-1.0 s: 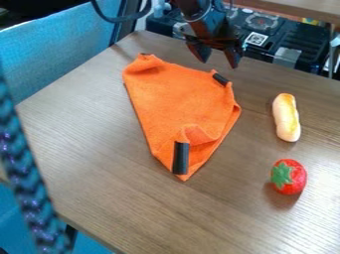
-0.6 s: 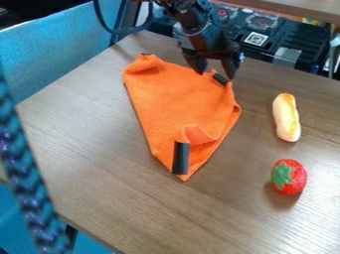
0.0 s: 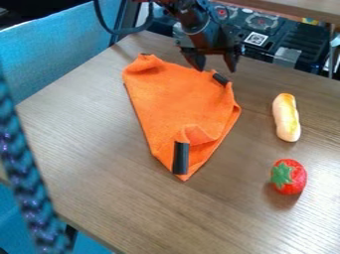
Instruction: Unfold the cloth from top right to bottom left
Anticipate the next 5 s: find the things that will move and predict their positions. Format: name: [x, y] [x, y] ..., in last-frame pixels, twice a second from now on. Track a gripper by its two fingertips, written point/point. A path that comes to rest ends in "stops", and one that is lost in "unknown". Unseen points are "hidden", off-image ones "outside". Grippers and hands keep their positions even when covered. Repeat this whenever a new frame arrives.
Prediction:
orange cloth with black tape: [180, 109] [180, 109] [182, 108] [184, 107] [185, 107] [186, 107] [186, 106] [187, 106] [187, 106] [187, 107] [184, 105]
black robot gripper: [201, 71]/[233, 73] [204, 84]/[232, 85] [214, 89]/[230, 89] [222, 87]/[230, 87] [226, 86]/[234, 85] [230, 84]/[237, 83] [229, 82]/[235, 81] [219, 81]/[224, 78] [203, 81]/[208, 75] [177, 85]/[182, 78] [140, 73]/[145, 66]

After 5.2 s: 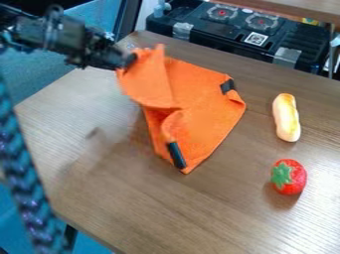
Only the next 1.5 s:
orange cloth with black tape: [182, 104] [164, 107] [152, 113] [148, 112]
black robot gripper: [124, 67]/[129, 60] [94, 71]/[99, 65] [77, 85]/[81, 80] [60, 89]/[64, 84]

